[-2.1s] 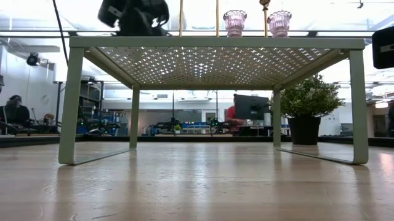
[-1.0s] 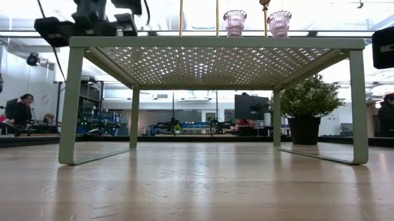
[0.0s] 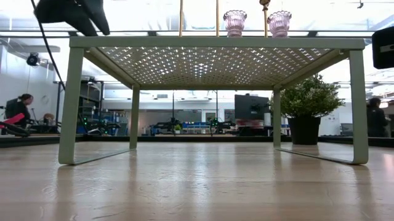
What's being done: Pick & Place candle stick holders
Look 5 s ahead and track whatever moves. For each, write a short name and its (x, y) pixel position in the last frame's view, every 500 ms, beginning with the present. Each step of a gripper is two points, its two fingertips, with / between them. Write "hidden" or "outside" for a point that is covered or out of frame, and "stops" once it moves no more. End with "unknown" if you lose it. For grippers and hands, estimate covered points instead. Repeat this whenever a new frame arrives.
robot's left gripper: (103, 40)/(111, 32) (115, 35)/(120, 29) (141, 12)/(144, 5) (134, 5)/outside outside outside outside outside outside outside outside

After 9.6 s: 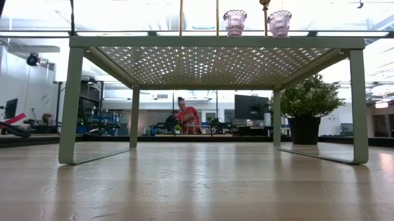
robot's left gripper: outside outside outside outside outside outside outside outside outside (166, 8)/outside (179, 28)/(185, 22)

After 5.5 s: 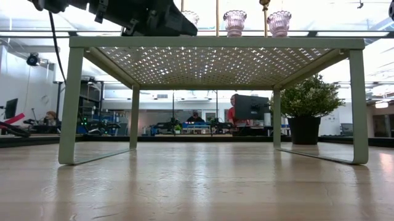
pink ribbed glass candle holder: (186, 27) (195, 26) stops
robot's left gripper: (186, 35)/(193, 30) (194, 34)/(201, 28) (193, 35)/(200, 29) (190, 37)/(200, 29) (179, 15)/outside outside outside outside outside outside outside

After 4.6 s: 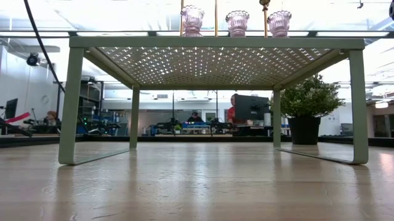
floral ceramic lidded jar: hidden hidden hidden hidden (3, 153) (6, 155) (7, 155) (14, 137) (32, 61) (119, 10) (156, 6)
robot's left gripper: outside outside outside outside outside outside outside outside (16, 112)/outside (128, 17)/outside (199, 4)/outside

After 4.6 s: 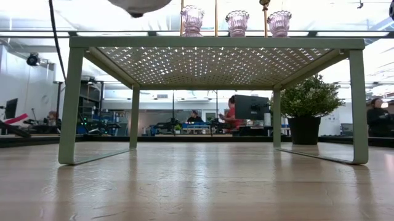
floral ceramic lidded jar: (139, 1) (160, 7) (181, 13) (198, 19) (197, 23) (199, 25) (200, 27) (202, 28) stops
robot's left gripper: (143, 10)/outside (204, 9)/outside (205, 32)/(223, 2) (195, 41)/(211, 19) (193, 46)/(210, 24) (193, 46)/(212, 25) (193, 47)/(215, 25) (187, 43)/(208, 9) (184, 43)/(205, 18) (146, 41)/(156, 13) outside

